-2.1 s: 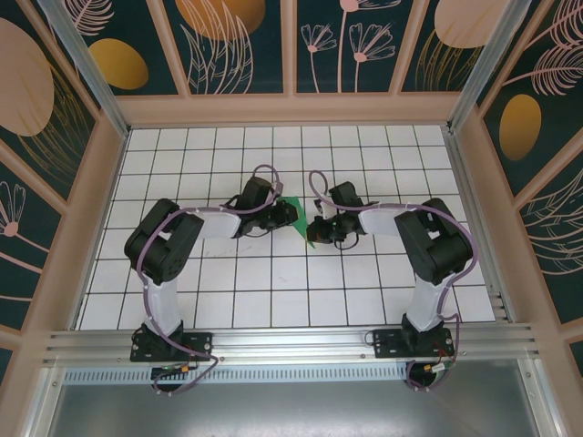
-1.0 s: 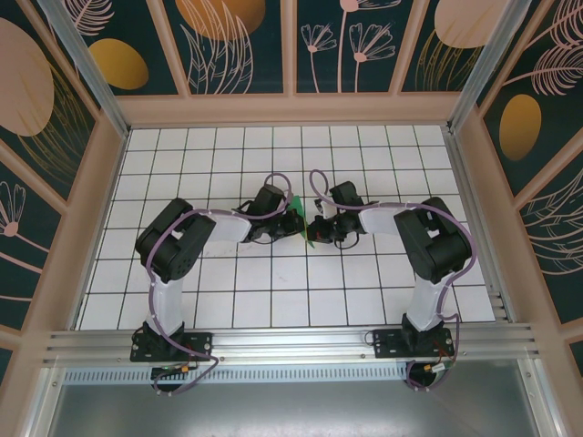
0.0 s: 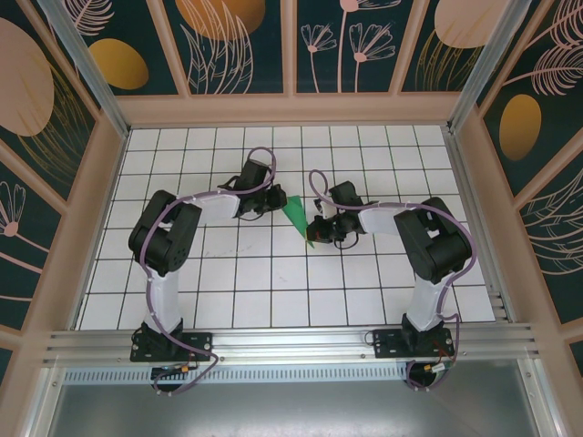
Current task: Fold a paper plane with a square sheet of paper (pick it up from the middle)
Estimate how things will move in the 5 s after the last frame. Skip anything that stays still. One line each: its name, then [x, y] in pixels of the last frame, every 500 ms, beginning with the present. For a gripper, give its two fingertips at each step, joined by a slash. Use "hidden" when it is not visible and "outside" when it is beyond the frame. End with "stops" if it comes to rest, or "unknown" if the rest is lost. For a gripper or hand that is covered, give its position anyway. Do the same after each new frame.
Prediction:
green folded paper: [295, 216] [295, 216] [295, 216] [295, 215] [294, 214] [294, 214] [282, 211] stops
robot's left gripper: [282, 201]/[284, 200] [298, 207]/[301, 207] [294, 218]/[296, 217] [282, 208]/[284, 207] [276, 201]/[279, 201] [264, 190]/[267, 189] [262, 186]/[266, 185] [282, 208]/[285, 208] stops
robot's right gripper: [308, 238]/[308, 238] [308, 238]/[308, 238] [308, 239]/[308, 239] [308, 239]/[308, 239] [307, 238]/[308, 238] [307, 238]/[307, 238] [295, 234]/[295, 234] [291, 232]/[291, 232] [287, 225]/[287, 225] [286, 227]/[286, 227] [291, 235]/[291, 235]

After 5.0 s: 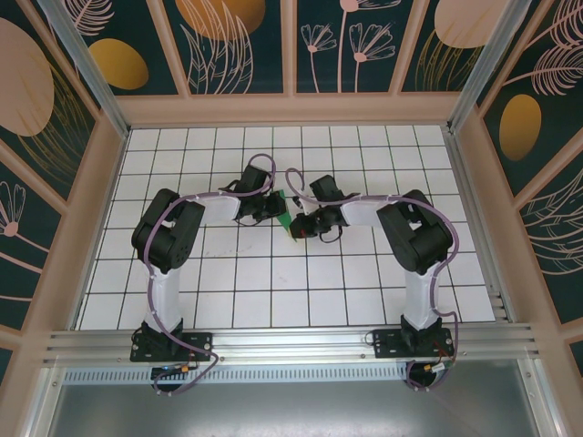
green folded paper: [279, 210] [279, 210] [279, 210] [279, 210] [280, 209] [280, 210] [281, 211] [295, 208] [309, 205] [303, 220] [300, 223]
robot's left gripper: [281, 210]/[283, 209] [281, 210]/[283, 209] [280, 205]/[285, 204] [266, 182]/[281, 177] [270, 191]/[285, 189] [269, 198]/[281, 197] [269, 204]/[274, 203] [274, 187]/[274, 187] [297, 198]/[297, 197] [294, 214]/[294, 214] [290, 218]/[291, 217]
robot's right gripper: [291, 235]/[291, 235] [295, 242]/[295, 242] [304, 215]/[312, 214] [331, 206]/[349, 210] [331, 204]/[352, 211] [330, 206]/[351, 212] [330, 206]/[350, 213] [330, 204]/[350, 210] [327, 195]/[340, 200] [307, 211]/[315, 214] [304, 214]/[313, 217]

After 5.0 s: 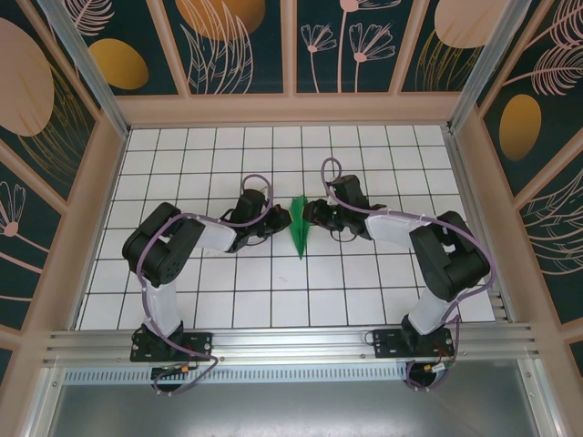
green folded paper: [300, 223] [295, 222] [296, 223] [297, 223] [297, 223] [298, 225] [299, 227] [298, 227] [301, 216] [303, 213] [303, 208]
robot's left gripper: [290, 218]/[291, 218] [286, 218]/[287, 218] [287, 219]/[287, 219] [287, 220]/[287, 219] [287, 220]/[287, 220] [288, 221]/[288, 220] [289, 221]/[289, 221] [288, 221]/[288, 221] [257, 204]/[270, 196] [227, 216]/[252, 202] [226, 217]/[252, 204]
robot's right gripper: [304, 214]/[313, 217] [304, 218]/[314, 222] [293, 213]/[304, 216] [294, 220]/[307, 224] [293, 226]/[307, 230] [289, 233]/[303, 237] [296, 233]/[303, 234] [297, 235]/[301, 236] [303, 223]/[303, 223] [308, 218]/[309, 218] [308, 219]/[309, 219]

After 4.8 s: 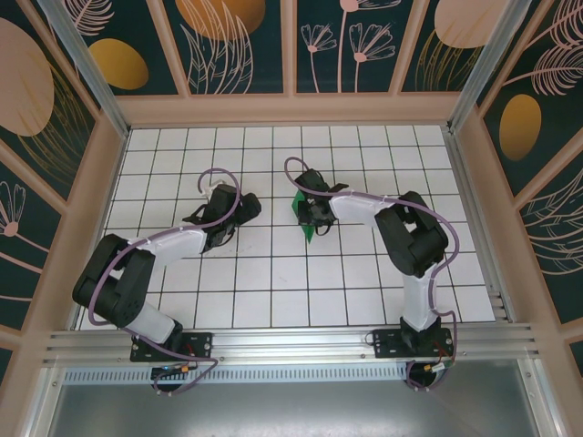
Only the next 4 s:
green folded paper: [304, 211] [302, 203] [297, 192] stops
robot's left gripper: [226, 217]/[252, 203] [226, 218]/[252, 205] [225, 220]/[251, 206] [224, 220]/[250, 207] [205, 192]/[233, 178] [157, 200]/[188, 185] [141, 210]/[173, 198] [149, 204]/[182, 197] [152, 203]/[184, 196]
robot's right gripper: [307, 219]/[310, 219] [305, 210]/[306, 210] [300, 198]/[301, 198] [296, 197]/[302, 197] [304, 153]/[328, 157] [402, 169]/[432, 184] [408, 196]/[438, 208] [404, 194]/[434, 203] [393, 195]/[424, 200]

